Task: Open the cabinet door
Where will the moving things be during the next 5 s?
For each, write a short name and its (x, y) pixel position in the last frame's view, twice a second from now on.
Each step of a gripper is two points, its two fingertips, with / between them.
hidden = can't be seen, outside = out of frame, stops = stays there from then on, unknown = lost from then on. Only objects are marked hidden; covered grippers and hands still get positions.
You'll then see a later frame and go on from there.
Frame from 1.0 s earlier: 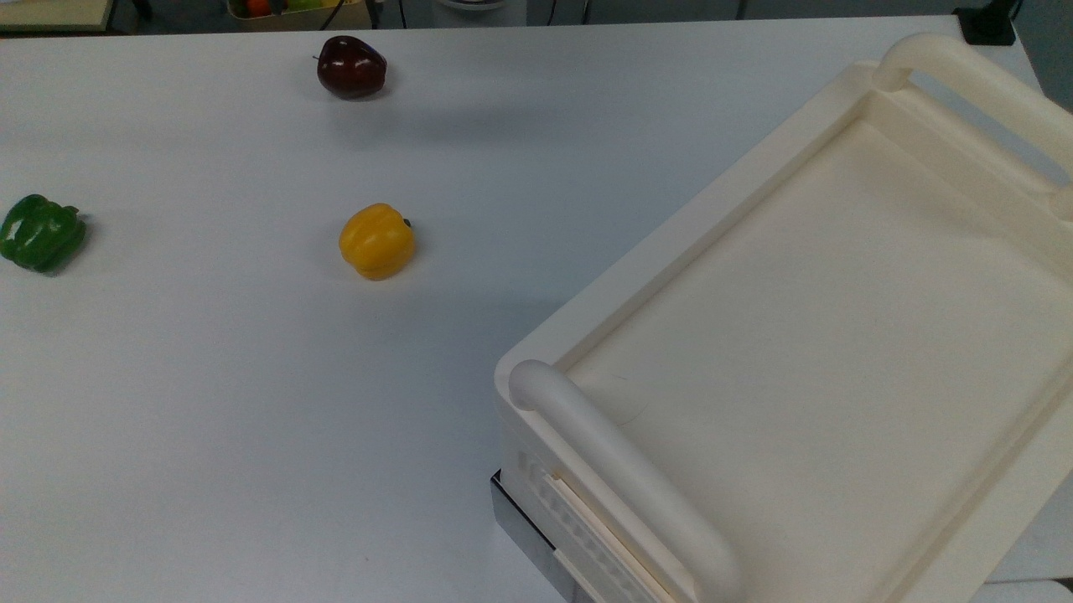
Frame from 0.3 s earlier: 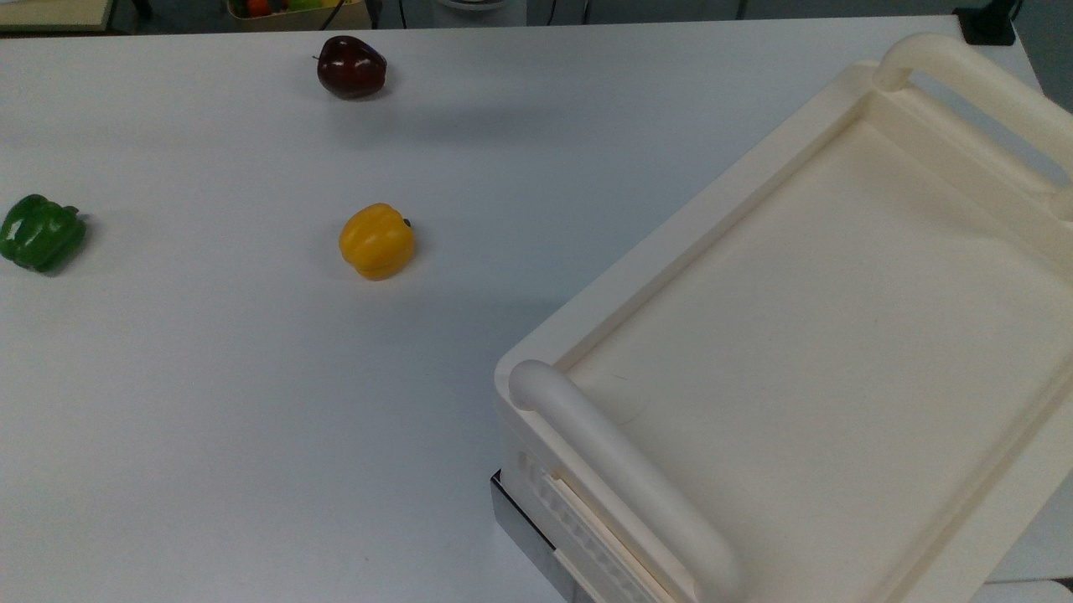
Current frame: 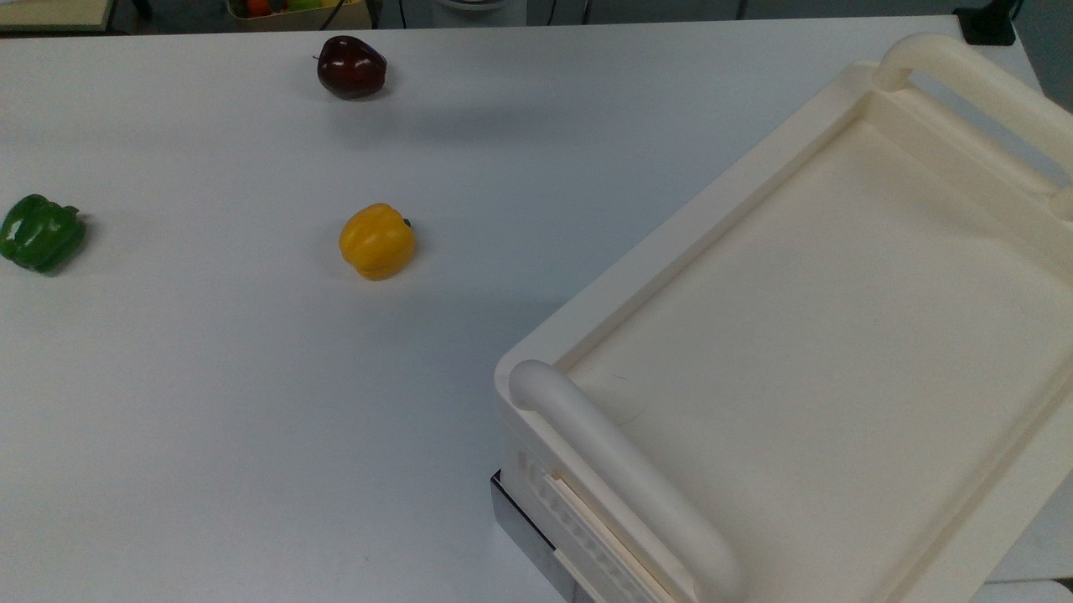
white cabinet door with copper handle: hidden hidden hidden hidden hidden hidden hidden hidden hidden (647, 250) (592, 237)
gripper: (287, 4)/(377, 12) (280, 24)/(374, 26) (395, 68)/(485, 33) (543, 108)/(633, 60) (665, 184)/(741, 139) (702, 202)/(754, 170) (734, 204)/(756, 191) (745, 209)/(764, 196) (750, 209)/(761, 202) (721, 186)/(732, 178) (621, 140)/(634, 133)

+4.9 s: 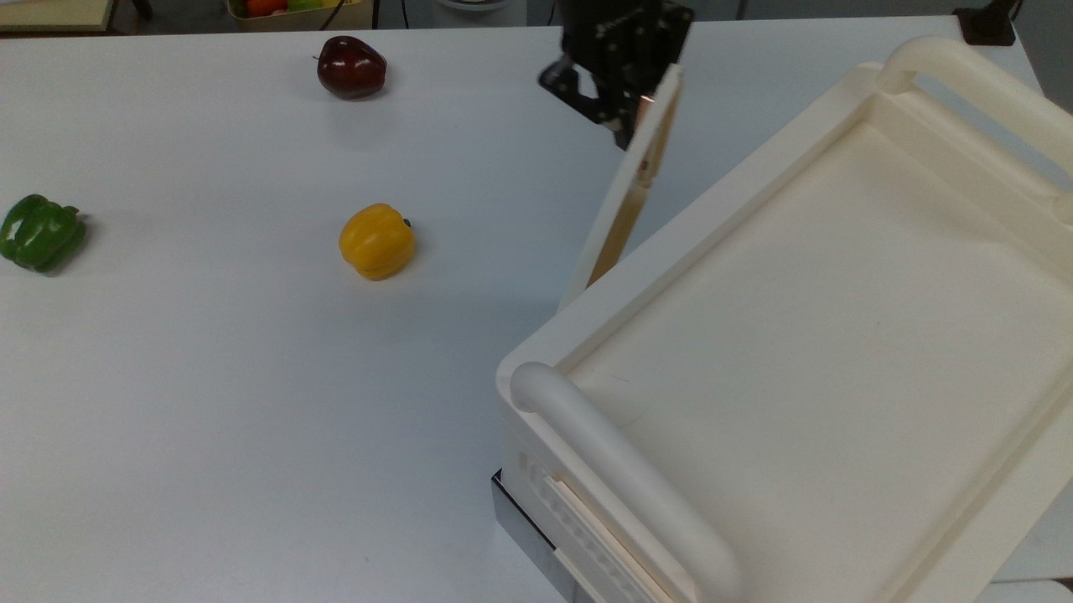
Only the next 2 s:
white cabinet door with copper handle: (600, 238) (532, 233) (475, 249) (431, 265) (416, 275)
gripper: (639, 146)/(651, 139) (441, 123)/(492, 102) (296, 76)/(389, 67) (276, 39)/(370, 49) (277, 38)/(370, 49)

